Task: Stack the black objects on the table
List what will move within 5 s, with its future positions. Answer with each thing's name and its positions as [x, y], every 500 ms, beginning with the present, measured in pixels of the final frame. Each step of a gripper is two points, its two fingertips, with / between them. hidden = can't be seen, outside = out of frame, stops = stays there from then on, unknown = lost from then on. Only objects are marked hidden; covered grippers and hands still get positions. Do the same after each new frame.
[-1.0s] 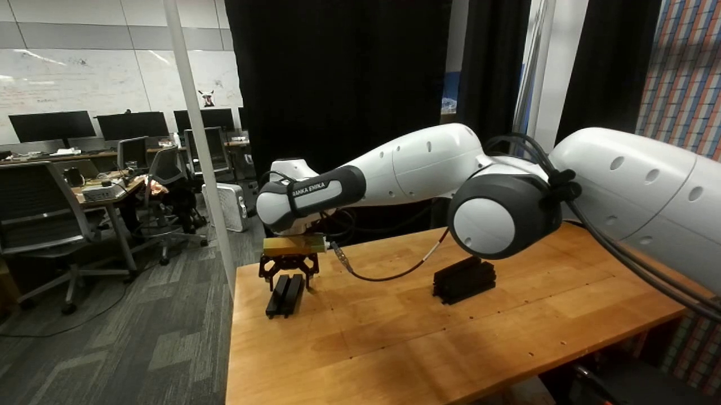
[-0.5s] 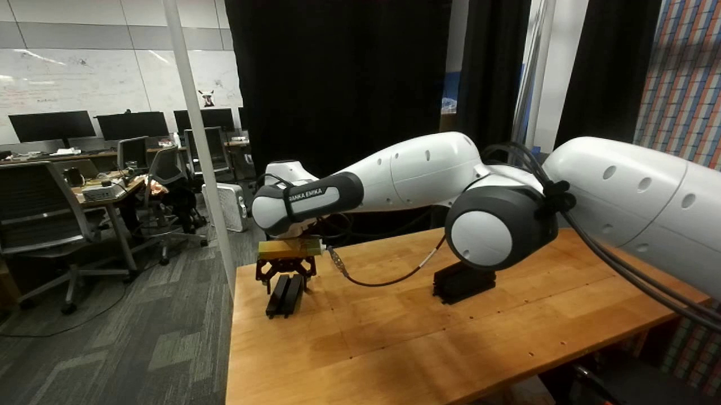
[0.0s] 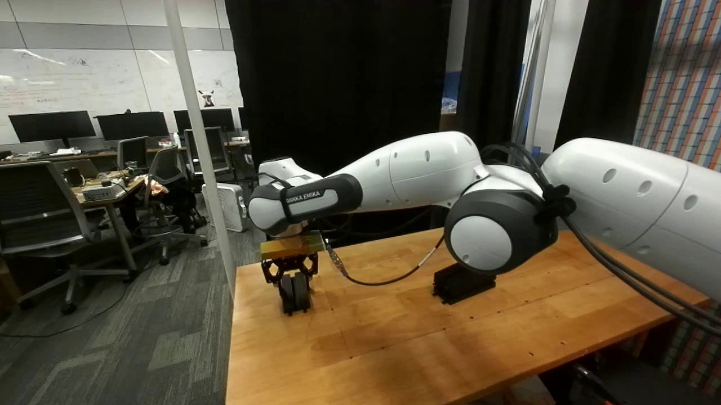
black bar: [287, 295] [301, 286] [314, 261] [327, 234] [337, 223] [345, 223] [360, 228] [390, 238] [419, 251] [435, 252] [446, 252]
black bar: [301, 292] [315, 284] [327, 259] [340, 233] [348, 224] [355, 225] [370, 231] [399, 243] [429, 256] [445, 258] [456, 257]
gripper: [308, 287]/[284, 292] [321, 279]/[299, 285] [333, 254]/[311, 259] [347, 228]/[326, 229] [357, 220]/[337, 219] [362, 224]/[343, 219] [377, 231]/[360, 224] [408, 243]/[390, 234] [444, 260]/[423, 250] [457, 260]/[437, 248] [466, 260]/[447, 249]

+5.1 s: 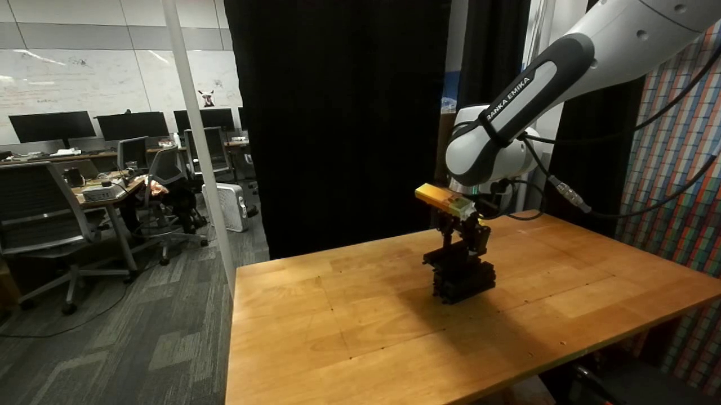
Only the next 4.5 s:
gripper: [467, 261]/[448, 249] [474, 266]/[455, 255] [475, 269]/[456, 259] [475, 269]/[456, 259] [476, 270]/[457, 259] [476, 270]/[456, 259] [479, 269]/[452, 255] [498, 248]/[462, 240] [544, 216]/[496, 217] [602, 196]/[556, 208]

